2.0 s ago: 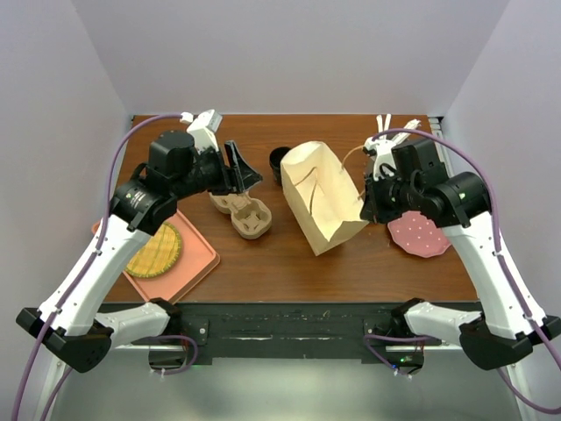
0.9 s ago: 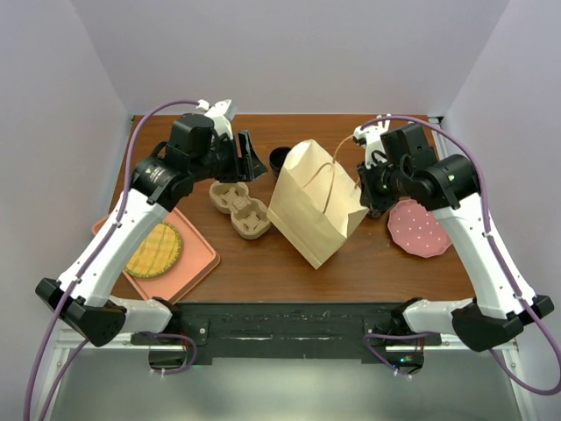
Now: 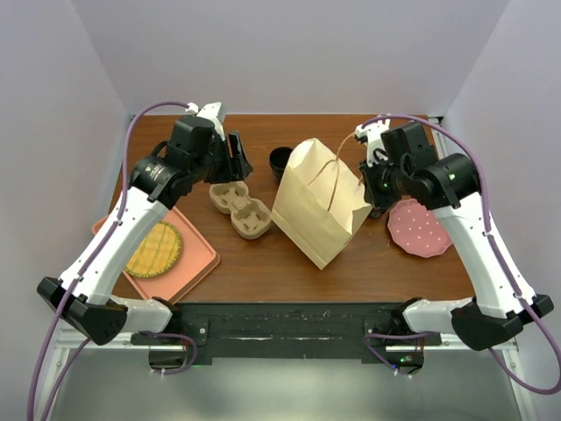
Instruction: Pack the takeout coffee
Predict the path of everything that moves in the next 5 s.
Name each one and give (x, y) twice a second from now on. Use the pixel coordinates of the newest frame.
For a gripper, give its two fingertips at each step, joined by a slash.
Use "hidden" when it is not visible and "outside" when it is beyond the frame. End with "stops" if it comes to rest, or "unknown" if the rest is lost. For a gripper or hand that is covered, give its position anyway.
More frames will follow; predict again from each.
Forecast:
cardboard cup carrier: (240, 210) (240, 210) (240, 210) (240, 210) (240, 210) (240, 210) (239, 209) (237, 208) (229, 200) (222, 189) (220, 188)
cardboard cup carrier: (240, 212) (240, 212) (240, 212) (240, 212) (240, 212) (240, 212) (239, 212) (237, 211) (229, 202) (222, 191) (220, 191)
robot's left gripper: (231, 170)/(251, 169) (228, 175)/(248, 173) (216, 184)/(235, 183) (221, 189)/(233, 183) (233, 195)/(243, 188) (231, 201)/(241, 195) (231, 207)/(243, 200) (233, 205)/(240, 201) (217, 194)/(224, 190) (212, 174)/(219, 170) (213, 186)/(220, 183)
robot's right gripper: (366, 198)/(366, 198) (366, 206)/(366, 206) (351, 204)/(369, 197) (369, 188)/(397, 184) (373, 197)/(400, 193) (379, 199)/(406, 195) (385, 202)/(412, 198) (386, 203)/(412, 200) (384, 204)/(410, 201) stops

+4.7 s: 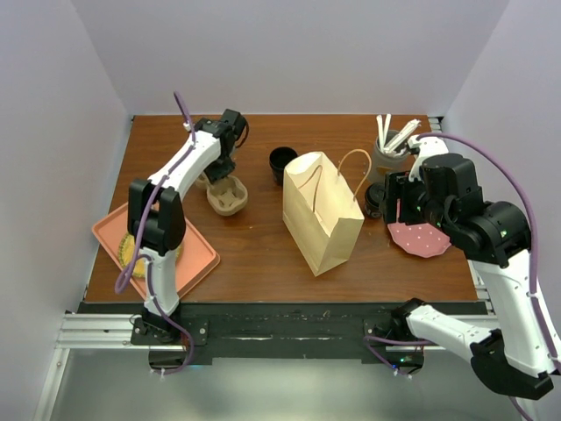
cardboard cup carrier: (220, 185) (221, 189) (220, 191) (219, 193) (219, 190) (219, 179) (234, 154) (277, 114) (339, 115) (343, 150) (331, 159)
robot's left gripper: (211, 181)/(218, 177) (213, 187)/(221, 183) (213, 188)/(220, 185) (211, 191)/(221, 188) (212, 191)/(220, 188) (211, 180)/(219, 177) (217, 151)/(225, 147) (266, 112)/(272, 104) (332, 115)/(337, 108) (335, 154)/(341, 147) (315, 161)/(323, 156)
robot's right gripper: (381, 205)/(408, 201) (380, 203)/(407, 199) (379, 203)/(405, 199) (380, 203)/(406, 200) (380, 203)/(406, 200) (380, 203)/(406, 200) (377, 200)/(402, 198) (364, 198)/(388, 196) (361, 196)/(384, 194) (377, 197)/(402, 198) (361, 187)/(385, 187)

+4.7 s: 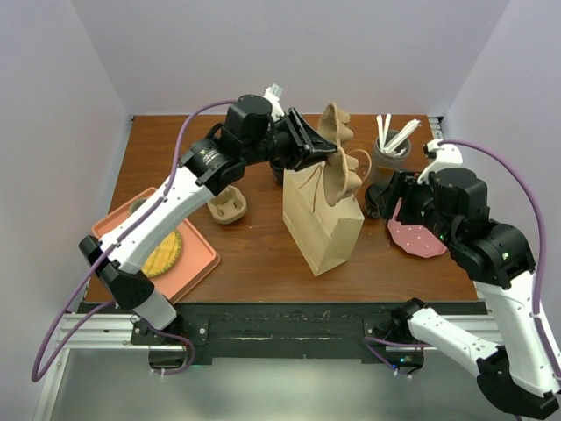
tan paper bag: (321, 213) (318, 214) (316, 215) (314, 218) (313, 222) stops
cardboard cup carrier: (338, 154) (325, 162) (312, 169) (307, 174) (306, 177) (306, 180) (309, 163) (309, 146) (308, 136) (306, 129) (302, 128)
robot's left gripper: (328, 155)/(335, 148) (309, 162)/(317, 157) (300, 170)/(308, 165) (297, 169)/(306, 165) (298, 174)/(307, 169) (297, 180)/(305, 173) (299, 164)/(307, 157) (302, 145)/(308, 137) (301, 135)/(307, 126) (296, 133)/(301, 124) (292, 131)/(297, 122)
robot's right gripper: (376, 196)/(400, 197) (356, 185)/(380, 185) (352, 185)/(364, 185) (352, 181)/(352, 181) (353, 188)/(353, 188) (350, 181)/(361, 183) (360, 169)/(372, 172) (339, 176)/(352, 181) (330, 165)/(343, 168) (326, 162)/(340, 163) (308, 158)/(323, 159)

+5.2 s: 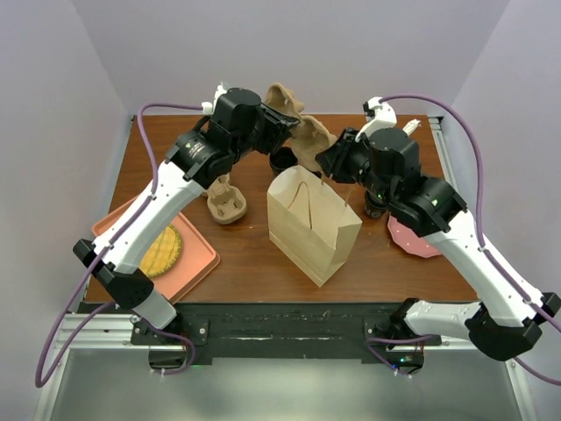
cardboard cup carrier: (301, 127) (307, 117) (318, 106) (325, 143) (334, 165) (336, 182) (331, 181) (337, 173) (335, 177) (335, 170) (337, 162)
robot's left gripper: (290, 130)/(295, 121) (289, 136)/(304, 117) (250, 157)/(268, 141) (261, 142)/(279, 143) (271, 158)/(284, 165) (269, 155)/(281, 165) (273, 159)/(285, 168) (282, 168)/(292, 178) (289, 172)/(289, 172) (283, 168)/(283, 168) (288, 165)/(298, 171)
robot's right gripper: (318, 156)/(323, 156) (327, 153)/(327, 153) (342, 141)/(342, 141) (355, 174)/(355, 174) (363, 195)/(363, 195) (362, 212)/(363, 212) (357, 210)/(358, 210) (363, 202)/(363, 202) (361, 205)/(361, 205) (352, 200)/(352, 200) (361, 190)/(361, 190)

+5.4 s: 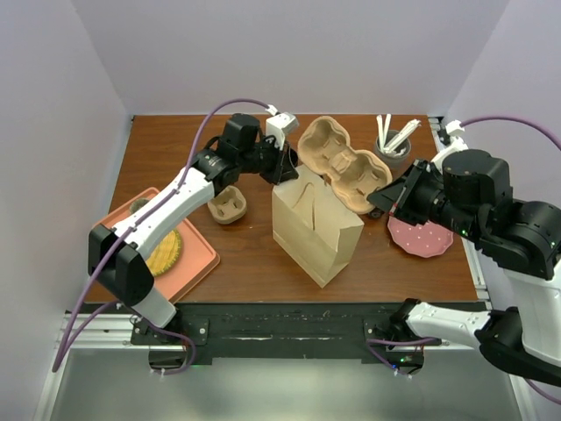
tan paper bag: (316, 226) (313, 219) (315, 221) (313, 221) (311, 221) (306, 223) (302, 224) (299, 224) (297, 225) stops
cardboard cup carrier: (344, 164) (332, 170) (337, 162) (336, 179) (319, 191) (316, 198) (311, 202) (303, 200) (300, 205) (299, 211) (298, 216)
robot's left gripper: (297, 175)/(297, 175) (288, 173)/(288, 173) (286, 178)/(286, 178) (286, 177)/(286, 177) (285, 175)/(285, 175) (283, 177)/(283, 177) (269, 162)/(277, 163) (260, 162)/(269, 163) (259, 165)/(268, 167) (265, 179)/(267, 179) (268, 183)/(268, 183)
robot's right gripper: (370, 196)/(370, 196) (359, 196)/(359, 196) (365, 189)/(365, 189) (367, 205)/(368, 205) (349, 213)/(349, 213) (344, 228)/(344, 228) (342, 228)/(342, 228) (332, 221)/(332, 221) (327, 222)/(327, 222) (327, 230)/(328, 231) (321, 234)/(322, 234)

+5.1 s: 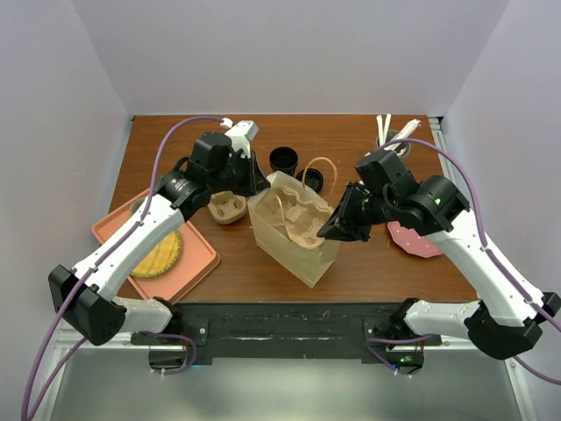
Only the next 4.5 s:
tan paper bag: (295, 228) (297, 230) (300, 233) (309, 238) (320, 243) (324, 246) (322, 245) (319, 243) stops
cardboard cup carrier: (297, 217) (300, 236) (302, 242) (310, 246) (319, 248) stops
robot's left gripper: (269, 184)/(269, 184) (270, 186)/(270, 186) (270, 188)/(270, 188) (280, 195)/(280, 195) (295, 203)/(295, 203) (296, 204)/(296, 204) (295, 198)/(295, 198) (296, 192)/(296, 192) (279, 163)/(288, 168) (268, 182)/(281, 179)
robot's right gripper: (320, 234)/(320, 235) (316, 228)/(325, 235) (318, 218)/(325, 221) (319, 200)/(328, 195) (318, 222)/(322, 206) (331, 244)/(333, 229) (322, 225)/(323, 216) (328, 241)/(331, 228) (325, 240)/(327, 226) (323, 249)/(325, 234)

